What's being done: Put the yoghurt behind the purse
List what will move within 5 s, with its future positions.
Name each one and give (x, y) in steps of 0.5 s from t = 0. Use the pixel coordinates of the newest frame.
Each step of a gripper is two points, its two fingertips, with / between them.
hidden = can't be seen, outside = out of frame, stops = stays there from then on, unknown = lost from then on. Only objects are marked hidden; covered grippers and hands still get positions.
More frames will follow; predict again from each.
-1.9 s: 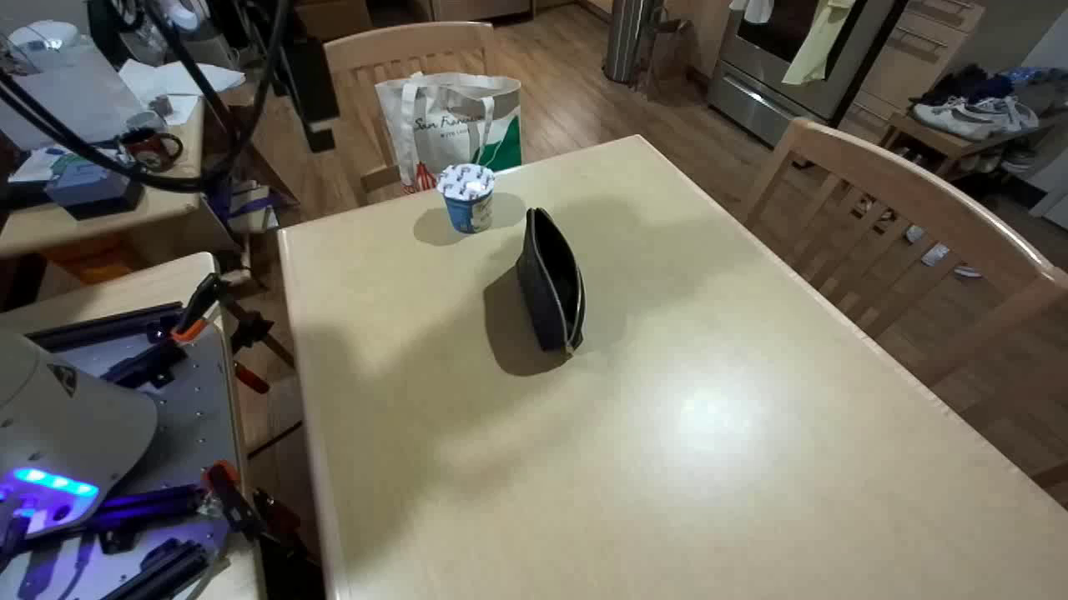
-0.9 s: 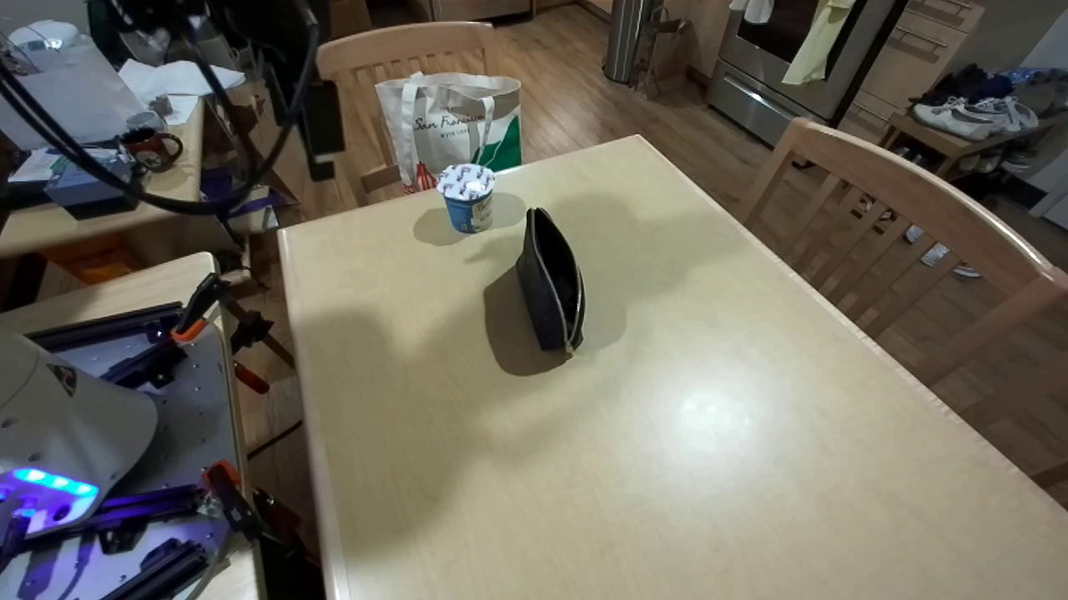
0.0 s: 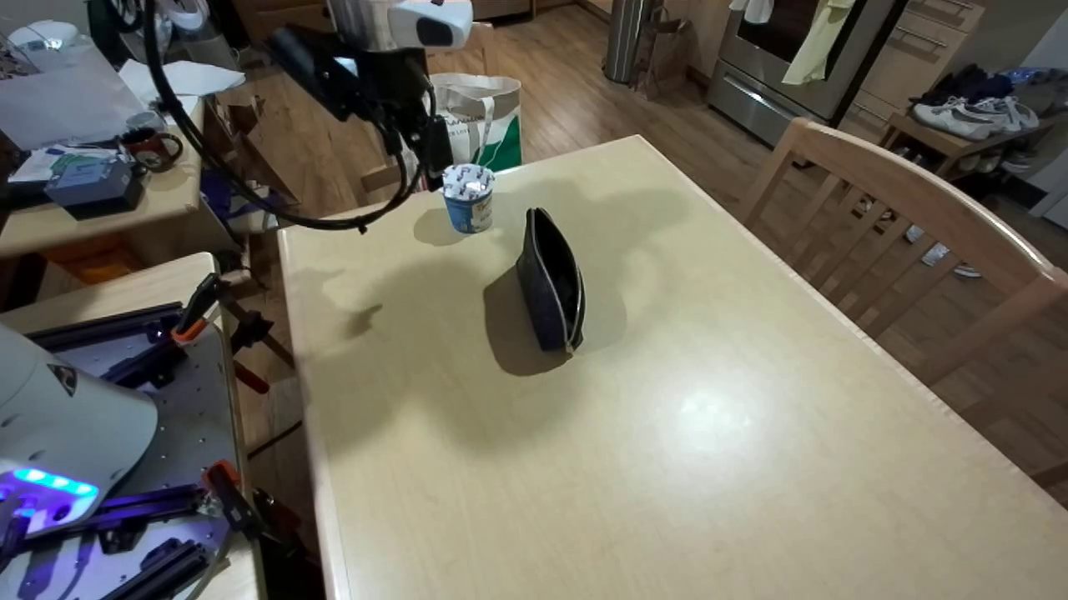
blue yoghurt cup with white lid: (467, 198) (467, 198) (467, 198) (467, 198) (479, 195) (498, 191) (520, 186) (535, 184) (538, 187) (551, 196) (565, 204)
gripper: (434, 188)/(398, 155) (444, 222)/(421, 188) (444, 233)/(423, 200) (451, 229)/(428, 200) (458, 236)/(447, 202) (472, 233)/(464, 199) (500, 225)/(490, 195) (518, 210)/(507, 186) (519, 206)/(511, 181) (535, 211)/(543, 182) (539, 212)/(550, 184)

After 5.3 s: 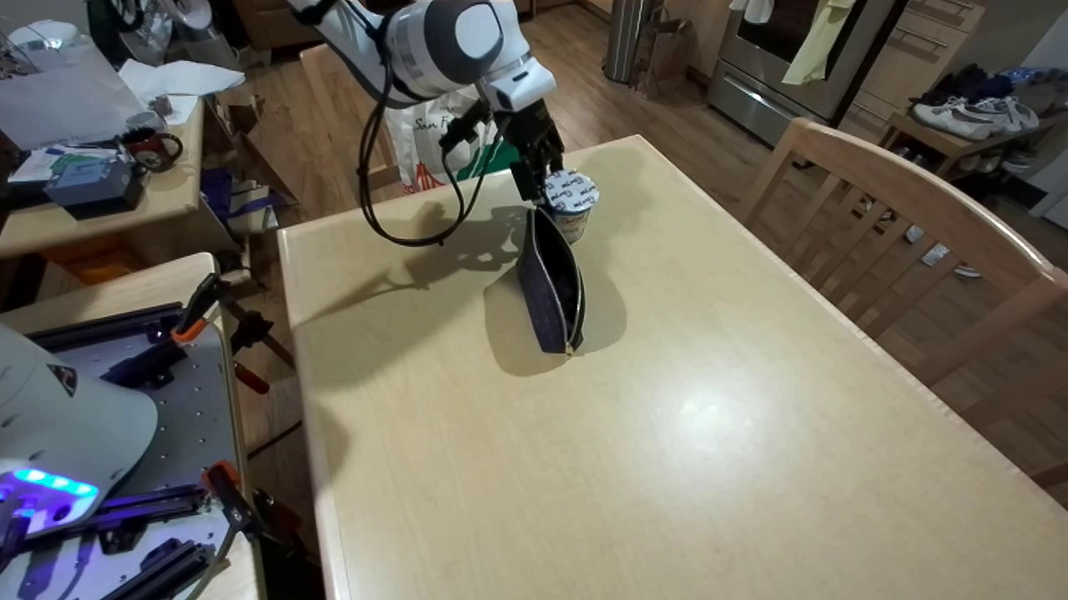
blue yoghurt cup with white lid: (569, 205) (597, 220) (597, 220) (597, 220) (597, 220) (597, 220) (599, 221) (605, 226) (608, 229) stops
gripper: (548, 214)/(563, 185) (601, 207)/(624, 176) (595, 212)/(617, 181) (595, 186)/(621, 155) (565, 154)/(587, 127) (554, 184)/(577, 159) (551, 214)/(584, 190) (572, 221)/(610, 197) (590, 239)/(632, 213) (589, 235)/(631, 209) (605, 173)/(646, 140)

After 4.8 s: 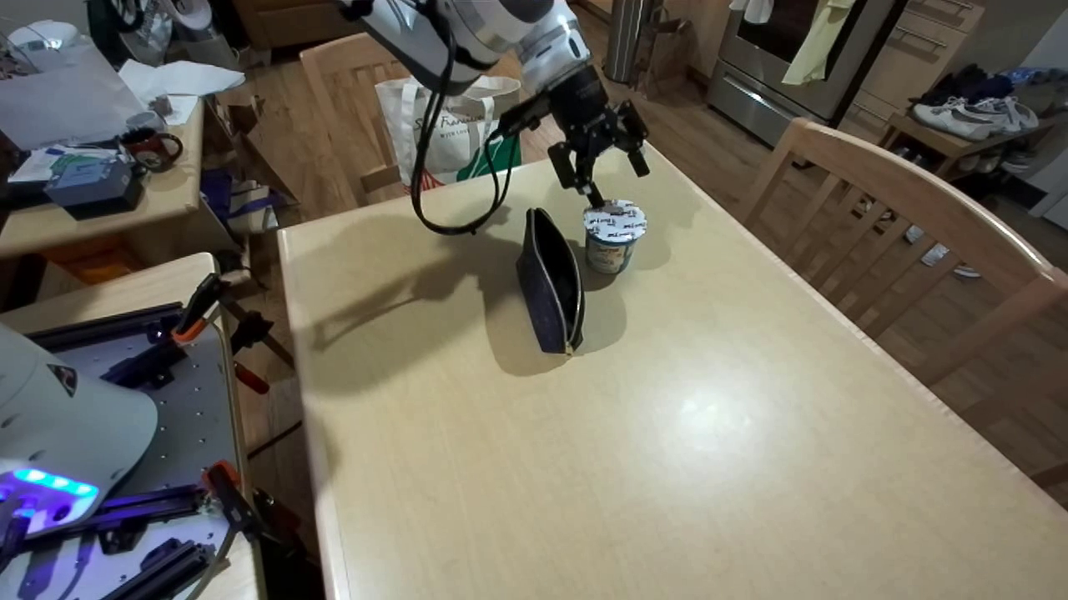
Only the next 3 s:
blue yoghurt cup with white lid: (612, 235) (612, 235) (613, 236) (614, 243) (611, 257) stops
gripper: (603, 204)/(645, 174) (580, 173)/(621, 143) (567, 233)/(609, 211) (576, 250)/(620, 231) (582, 261)/(630, 244) (579, 248)/(621, 229) (577, 190)/(612, 170)

